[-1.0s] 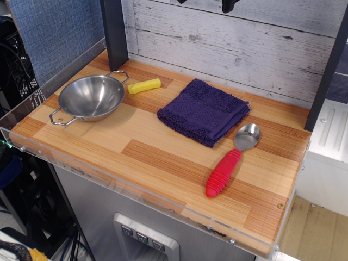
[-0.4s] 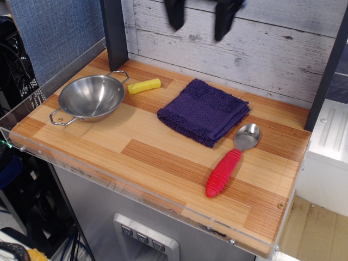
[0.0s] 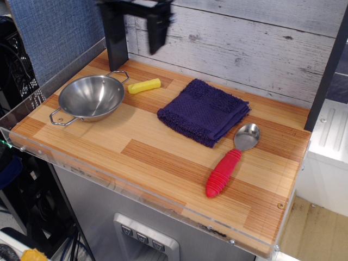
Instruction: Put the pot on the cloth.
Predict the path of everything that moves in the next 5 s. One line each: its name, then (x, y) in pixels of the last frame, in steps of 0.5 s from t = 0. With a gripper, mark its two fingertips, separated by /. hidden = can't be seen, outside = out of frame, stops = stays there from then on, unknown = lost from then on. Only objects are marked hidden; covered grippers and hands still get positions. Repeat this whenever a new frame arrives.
steel pot with two handles: (91, 98) (91, 98) (91, 98) (92, 98) (96, 99) (56, 84) (97, 40) (183, 54) (219, 79) (189, 90) (183, 96)
black robot gripper: (116, 42)/(153, 53) (96, 77)/(128, 89) (99, 105)/(128, 119) (97, 116)/(122, 131) (110, 115)/(120, 122) (74, 89)/(84, 96) (115, 36)/(126, 44) (201, 58)/(210, 64) (238, 91)/(246, 98) (206, 99)/(214, 106) (199, 108)/(207, 115)

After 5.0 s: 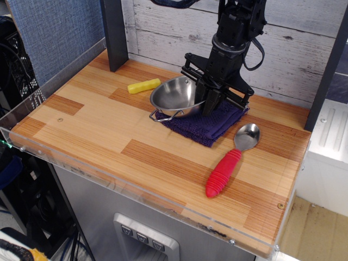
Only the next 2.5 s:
steel pot with two handles: (183, 96) (189, 98) (198, 101) stops
black robot gripper: (199, 108)/(207, 115) (202, 95)/(222, 104) (205, 71)/(245, 84) (191, 27)/(236, 38) (192, 24)/(237, 33) (188, 16)/(232, 27)

